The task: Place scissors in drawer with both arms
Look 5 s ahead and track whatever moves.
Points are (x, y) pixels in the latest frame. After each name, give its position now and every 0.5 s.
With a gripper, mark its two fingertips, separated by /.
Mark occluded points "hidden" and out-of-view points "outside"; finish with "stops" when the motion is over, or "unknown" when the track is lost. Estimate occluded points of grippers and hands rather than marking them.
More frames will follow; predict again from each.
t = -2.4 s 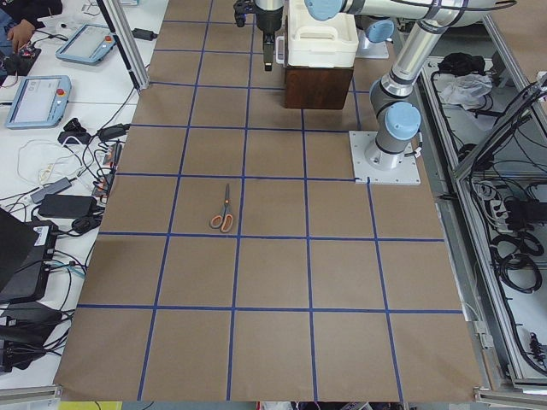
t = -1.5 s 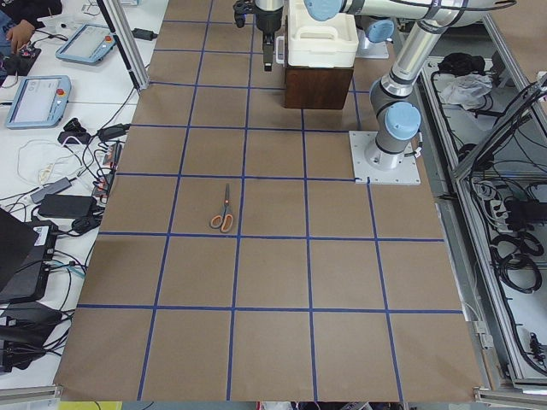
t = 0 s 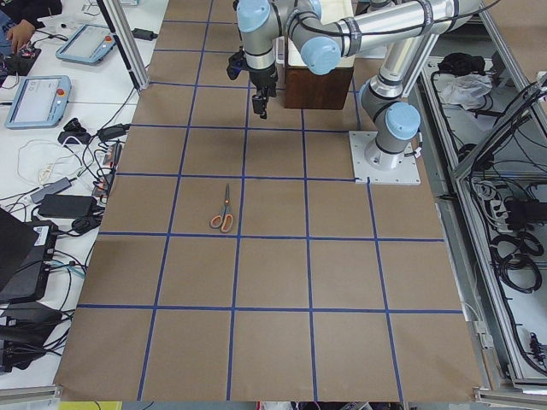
orange-handled scissors: (224, 213) (224, 213) (224, 213) (224, 213) (224, 213) (224, 213) (224, 213) (224, 213) (224, 213) (223, 208) (217, 194)
wooden drawer with white handle: (311, 56) (311, 56) (311, 56) (311, 56) (311, 56) (311, 56) (311, 56) (309, 56) (307, 56) (303, 56) (299, 56)
robot's left gripper: (265, 116)/(273, 96) (253, 157)/(269, 139) (233, 182)/(255, 172) (217, 197)/(242, 195) (218, 200)/(241, 203) (219, 206)/(242, 208) (218, 207)/(242, 209) (219, 209)/(242, 210) (220, 211)/(238, 212) (223, 212)/(233, 213) (215, 204)/(224, 205)
robot's right gripper: (252, 50)/(270, 41) (254, 51)/(270, 41) (257, 56)/(274, 46) (260, 56)/(277, 46) (263, 58)/(281, 48) (263, 58)/(281, 48) (263, 60)/(280, 50) (260, 60)/(277, 51) (258, 58)/(275, 49) (253, 57)/(271, 49) (250, 56)/(267, 49)

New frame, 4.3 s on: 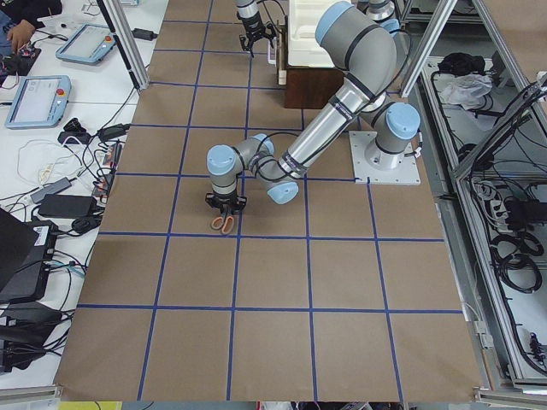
orange-handled scissors: (225, 214) (219, 199) (214, 185) (217, 158) (229, 119) (241, 80) (248, 69) (254, 70) stops
wooden drawer with white handle: (304, 56) (301, 56) (297, 56) (292, 56) (288, 56) (283, 56) (277, 56) (272, 56) (266, 56) (262, 56) (257, 56)
robot's left gripper: (223, 212)/(234, 213) (220, 209)/(229, 210) (211, 192)/(220, 194) (210, 148)/(220, 150) (229, 100)/(239, 100) (239, 75)/(248, 74) (246, 69)/(255, 68) (255, 71)/(265, 69) stops
robot's right gripper: (254, 58)/(272, 50) (251, 56)/(269, 49) (248, 56)/(266, 49) (243, 54)/(260, 47) (236, 52)/(254, 46) (234, 52)/(252, 45) (231, 51)/(248, 45) (227, 51)/(245, 45) (220, 51)/(238, 45) (216, 49)/(233, 43) (211, 50)/(228, 44)

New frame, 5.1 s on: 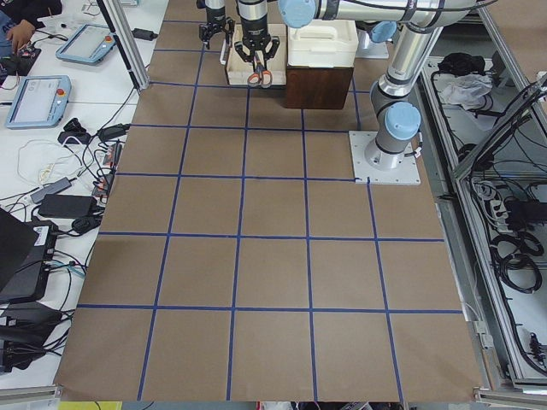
orange-handled scissors: (258, 70) (258, 70) (258, 70) (258, 70) (258, 70) (258, 70) (254, 66) (248, 59) (247, 54) (249, 48) (254, 50)
robot's left gripper: (256, 72)/(265, 70) (256, 72)/(265, 70) (256, 72)/(265, 71) (256, 72)/(265, 71) (256, 72)/(265, 71) (256, 72)/(265, 71) (253, 70)/(262, 69) (247, 60)/(256, 59) (244, 49)/(252, 48) (248, 46)/(255, 45) (255, 48)/(262, 47)
robot's right gripper: (209, 50)/(227, 45) (208, 51)/(225, 46) (207, 51)/(225, 46) (211, 52)/(228, 46) (216, 50)/(233, 43) (218, 36)/(235, 29) outside outside outside stops

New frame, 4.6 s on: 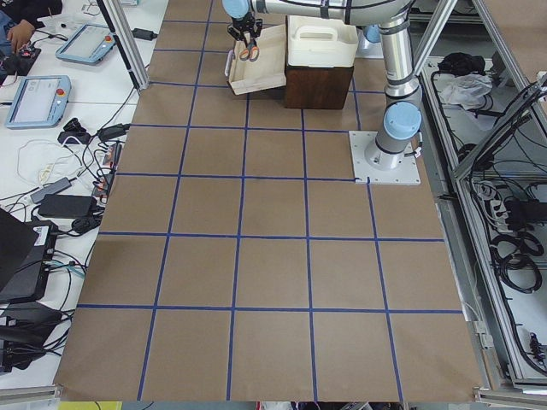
orange-handled scissors: (249, 47) (255, 50) (262, 54) (268, 57) stops
robot's left gripper: (248, 47)/(256, 46) (257, 48)/(264, 46) (267, 54)/(273, 52) (269, 56)/(276, 54) (271, 55)/(277, 53) (268, 54)/(280, 50) (268, 50)/(280, 46) (260, 41)/(273, 37) (247, 32)/(263, 28) (238, 46)/(255, 41) (239, 56)/(251, 45)

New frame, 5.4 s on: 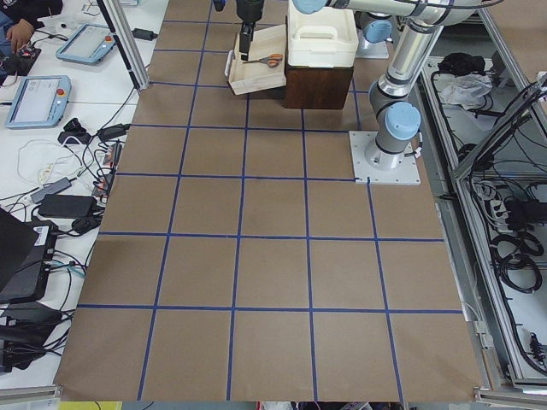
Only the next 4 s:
robot's left gripper: (244, 60)/(249, 43) (249, 61)/(250, 42) (250, 62)/(251, 43) (257, 65)/(257, 46) (259, 65)/(258, 46) (260, 65)/(259, 46) (261, 69)/(260, 52) (260, 71)/(259, 53) (256, 71)/(258, 54)

